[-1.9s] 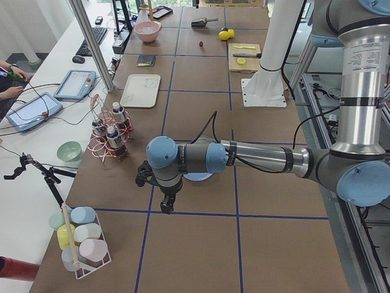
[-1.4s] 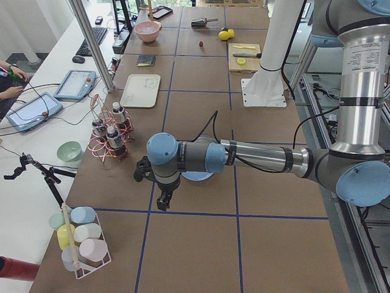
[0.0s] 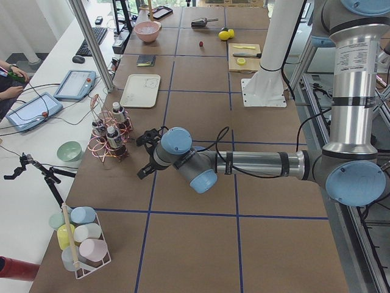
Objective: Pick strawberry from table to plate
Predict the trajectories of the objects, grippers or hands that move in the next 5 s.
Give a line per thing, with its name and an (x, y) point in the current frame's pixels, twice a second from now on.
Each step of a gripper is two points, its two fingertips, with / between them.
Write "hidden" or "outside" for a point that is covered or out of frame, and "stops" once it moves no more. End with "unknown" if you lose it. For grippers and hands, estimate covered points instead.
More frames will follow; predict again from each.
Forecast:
blue plate: (196, 164) (196, 163) (196, 163) (196, 156) (196, 143) (197, 129) (198, 113) (199, 97) (199, 89) stops
robot's left gripper: (144, 175)/(161, 163) (171, 181)/(181, 166) (185, 185)/(188, 174) (191, 186)/(193, 176) (193, 177)/(193, 176) (192, 147)/(192, 146) (184, 111)/(184, 110) (194, 99)/(194, 99) (198, 99)/(198, 99) stops

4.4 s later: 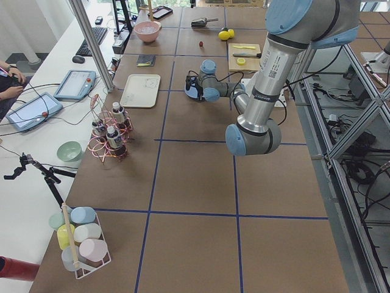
robot's left gripper: (198, 100)/(198, 99) (198, 99)/(198, 99) (196, 102)/(197, 95) (175, 110)/(180, 99) (139, 142)/(150, 130) (135, 197)/(148, 179) (161, 215)/(169, 192) (165, 211)/(171, 188) stops
robot's right gripper: (191, 8)/(190, 4) (191, 8)/(190, 4) (191, 8)/(189, 3) (188, 8)/(186, 4) (185, 13)/(182, 10) (186, 19)/(184, 15) (191, 23)/(189, 19) (196, 32)/(195, 27) (199, 41)/(198, 35) (200, 45)/(199, 39) (199, 47)/(199, 42)

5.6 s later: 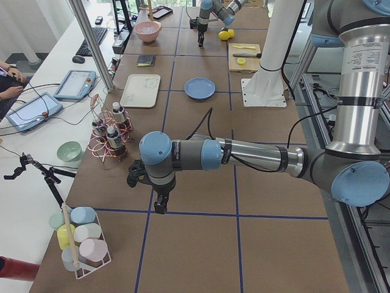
red strawberry: (201, 44) (201, 44) (200, 47) (198, 60) (195, 72) (194, 81) (195, 84) (197, 86) (199, 89) stops
robot's right gripper: (199, 47)/(198, 43) (199, 47)/(198, 42) (199, 46)/(199, 43) (194, 51)/(193, 49) (187, 67)/(188, 65) (191, 82)/(192, 80) (195, 90)/(195, 87) (196, 90)/(197, 87) (196, 90)/(197, 87) (196, 91)/(197, 82) (179, 71)/(180, 63)

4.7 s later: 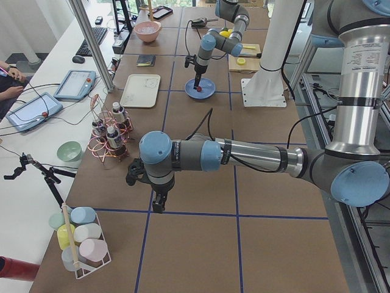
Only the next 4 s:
robot's right gripper: (190, 86)/(192, 77) (172, 56)/(172, 48) (175, 21)/(172, 14) (187, 6)/outside (188, 1)/outside stops

